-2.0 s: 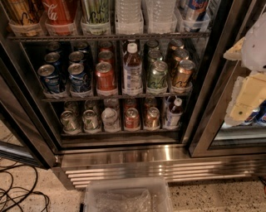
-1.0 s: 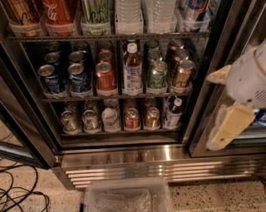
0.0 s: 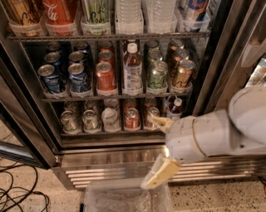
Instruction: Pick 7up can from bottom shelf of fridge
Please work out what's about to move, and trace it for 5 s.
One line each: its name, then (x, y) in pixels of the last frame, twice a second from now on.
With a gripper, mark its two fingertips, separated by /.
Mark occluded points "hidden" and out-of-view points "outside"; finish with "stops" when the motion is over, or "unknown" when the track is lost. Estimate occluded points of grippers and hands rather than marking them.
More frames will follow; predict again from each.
robot gripper: (149, 118)/(143, 187) (138, 127)/(123, 196) (133, 132)/(113, 200) (139, 137)/(111, 198) (135, 131)/(104, 185) (123, 120)/(94, 173) (106, 119)/(83, 174) (105, 120)/(81, 173) (100, 123)/(77, 173) (100, 130)/(74, 174) (98, 139)/(70, 176)

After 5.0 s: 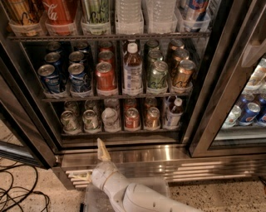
robot gripper: (98, 139)/(70, 176) (97, 139)/(66, 171) (97, 138)/(67, 163) (98, 137)/(69, 156) (96, 135)/(70, 152) (94, 134)/(70, 148) (92, 134)/(68, 144) (92, 133)/(71, 141) (99, 129)/(77, 136) (100, 125)/(80, 132) (99, 125)/(79, 133)

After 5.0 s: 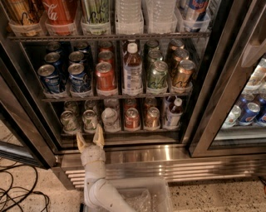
7up can: (91, 121) (91, 121) (91, 121) (91, 121) (91, 121) (91, 121) (91, 121) (89, 121) (89, 121) (89, 123) (86, 125)
7up can: (92, 109) (92, 109) (92, 109) (92, 109) (92, 109) (92, 109) (92, 109) (92, 109) (92, 109) (92, 110) (92, 115)
robot gripper: (99, 125)/(79, 133) (99, 128)/(78, 133) (98, 126)/(76, 131) (98, 123)/(76, 126) (101, 120)/(79, 122) (101, 118)/(80, 120) (101, 117)/(80, 119) (99, 117)/(81, 119) (98, 117)/(80, 120) (98, 117)/(80, 122) (95, 117)/(77, 129)

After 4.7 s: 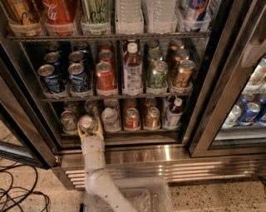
7up can: (88, 124) (85, 126) (84, 140) (82, 151) (82, 154) (83, 147) (79, 145) (75, 146) (75, 148) (74, 148) (65, 147)
7up can: (92, 110) (91, 117) (91, 120) stops
robot gripper: (98, 118)/(79, 123) (93, 117)/(76, 131) (91, 130)/(78, 148) (86, 140)/(75, 160) (85, 144)/(74, 164) (87, 136)/(73, 156) (84, 133)/(68, 155) (80, 134)/(63, 158) (81, 137)/(62, 163) (81, 139)/(62, 165) (70, 135)/(54, 166)

